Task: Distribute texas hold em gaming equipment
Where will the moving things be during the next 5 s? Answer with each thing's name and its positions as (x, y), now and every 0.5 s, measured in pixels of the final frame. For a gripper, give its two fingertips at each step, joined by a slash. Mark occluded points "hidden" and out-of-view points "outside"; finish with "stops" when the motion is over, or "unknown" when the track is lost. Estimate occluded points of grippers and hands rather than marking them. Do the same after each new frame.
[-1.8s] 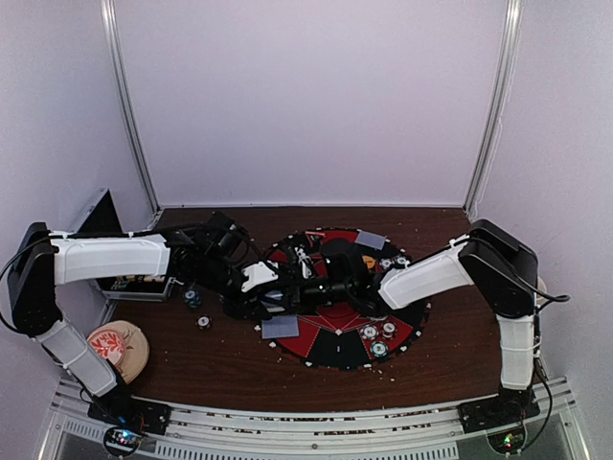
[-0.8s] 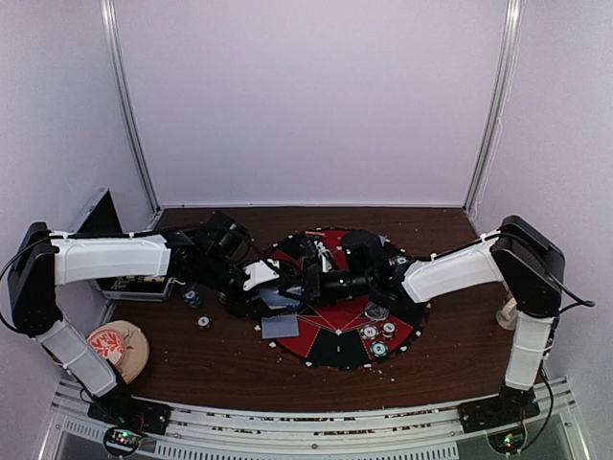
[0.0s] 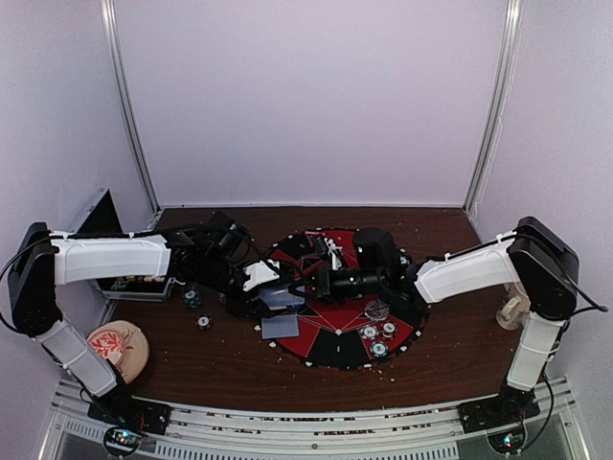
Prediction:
blue-backed playing card: (285, 297) (303, 289) (360, 284) (418, 290) (414, 304) (410, 312) stops
right gripper: (288, 288)/(288, 291) (308, 281)/(308, 284) (366, 280)/(366, 283) (424, 287)/(424, 290) (421, 300)/(421, 303) (417, 309)/(417, 313) (416, 306)/(419, 313) (418, 293)/(424, 306) (405, 280)/(410, 292) (318, 279)/(323, 291) (278, 280)/(281, 294)

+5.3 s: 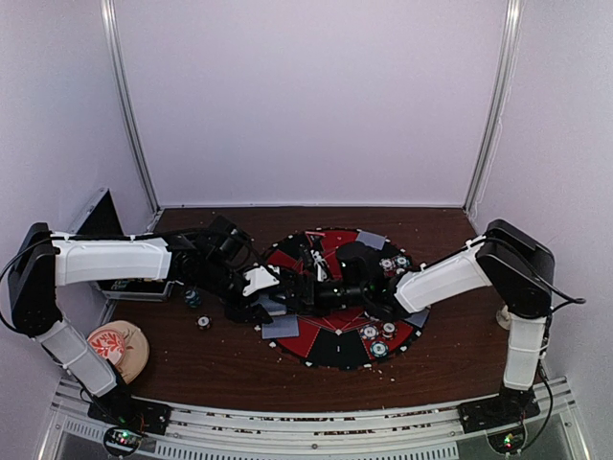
deck of blue-backed cards: (272, 304) (272, 304) (271, 305) (271, 305) (271, 305) (269, 305) (264, 307) (240, 300) (229, 299) stops
blue-backed playing card: (272, 301) (272, 301) (272, 302) (275, 302) (281, 302) (293, 298) (310, 291) (288, 306) (277, 314) (278, 318) (280, 323)
blue-backed playing card: hidden hidden hidden hidden hidden hidden (262, 306) (240, 298) (229, 297) stops
left gripper: (281, 288)/(271, 317) (280, 289)/(271, 317) (280, 289)/(270, 318) (280, 289)/(270, 318) (280, 289)/(270, 318) (278, 290)/(268, 319) (273, 293)/(263, 321) (248, 285)/(238, 313) (238, 285)/(228, 313) stops
right gripper: (272, 288)/(274, 302) (266, 291)/(268, 304) (267, 295)/(268, 302) (275, 298)/(276, 301) (282, 296)/(283, 299) (295, 292)/(296, 295) (313, 286)/(314, 289) (290, 300)/(291, 303) (280, 309)/(280, 312) (282, 312)/(282, 315) (285, 313)/(285, 317)

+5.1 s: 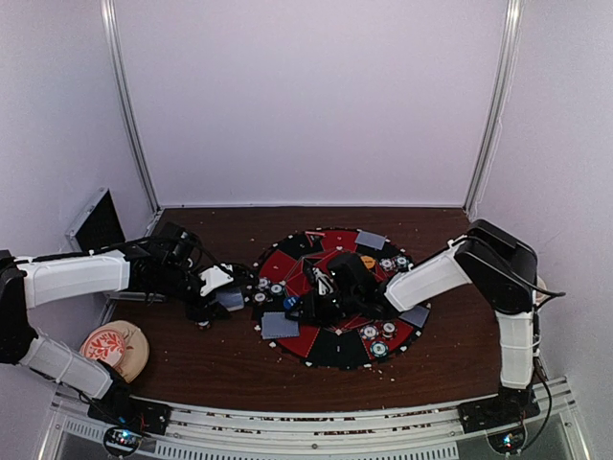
deck of blue-backed cards: (229, 300) (230, 300) (231, 300) (232, 299) (243, 298) (255, 298) (260, 303) stops
blue-backed playing card: (229, 298) (230, 298) (231, 298) (232, 297) (243, 296) (255, 296) (260, 301) (261, 302) (264, 301) (276, 298) (287, 294)
left gripper: (238, 286)/(228, 314) (238, 286)/(229, 314) (239, 285)/(230, 314) (240, 285)/(231, 313) (251, 283)/(241, 312) (263, 284)/(253, 311) (269, 288)/(259, 317) stops
right gripper: (285, 313)/(286, 317) (289, 309)/(290, 313) (288, 306)/(289, 314) (285, 304)/(288, 316) (274, 283)/(278, 296) (263, 285)/(266, 299) (260, 290)/(262, 303) (257, 294)/(259, 304) (261, 297)/(261, 301) (274, 292)/(275, 296) (288, 288)/(288, 291)

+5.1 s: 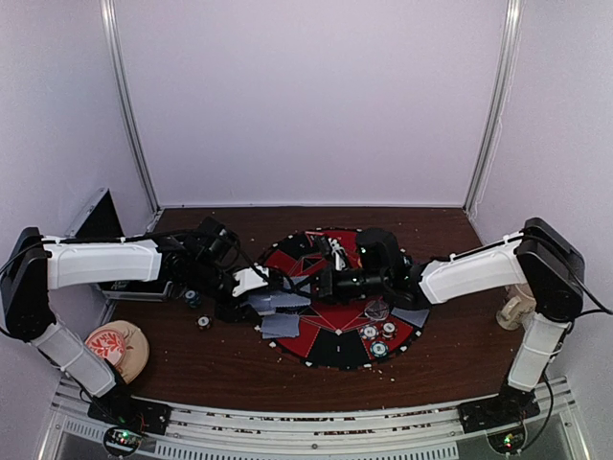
blue-backed playing card: (290, 293) (327, 261) (360, 235) (370, 237) stops
right gripper: (292, 287)/(292, 289) (328, 256)/(328, 259) (360, 232)/(360, 235) (370, 232)/(370, 234) (372, 230)/(372, 234) (375, 229)/(380, 237) (385, 217)/(390, 224) (354, 223)/(360, 233) (316, 250)/(321, 262) (280, 278)/(282, 291) (259, 292)/(261, 305)

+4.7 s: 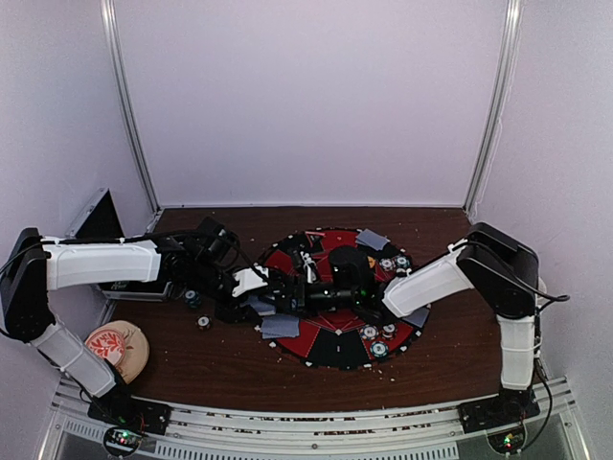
blue-backed playing card: (262, 302) (262, 302) (262, 302) (262, 302) (265, 302) (268, 301) (272, 300) (275, 300) (275, 301) (288, 300) (358, 290)
right gripper: (262, 291)/(264, 305) (257, 292)/(259, 305) (255, 295)/(257, 304) (256, 300)/(257, 302) (263, 297)/(264, 300) (270, 294)/(271, 298) (277, 290)/(279, 295) (283, 287)/(285, 294) (283, 289)/(285, 296) (296, 294)/(297, 297) (368, 288)/(369, 292)

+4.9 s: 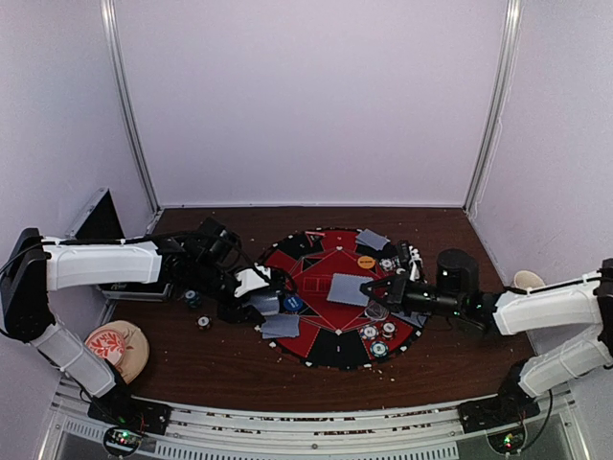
blue-backed playing card: (350, 289) (412, 297) (416, 311) (412, 312) stops
right gripper: (360, 287)/(361, 290) (420, 298)/(421, 301) (423, 310)/(424, 313) (423, 312)/(424, 315) (419, 312)/(420, 315) (418, 304)/(423, 314) (424, 297)/(429, 310) (402, 290)/(409, 301) (301, 278)/(306, 289) (270, 287)/(274, 300) (260, 290)/(262, 304)

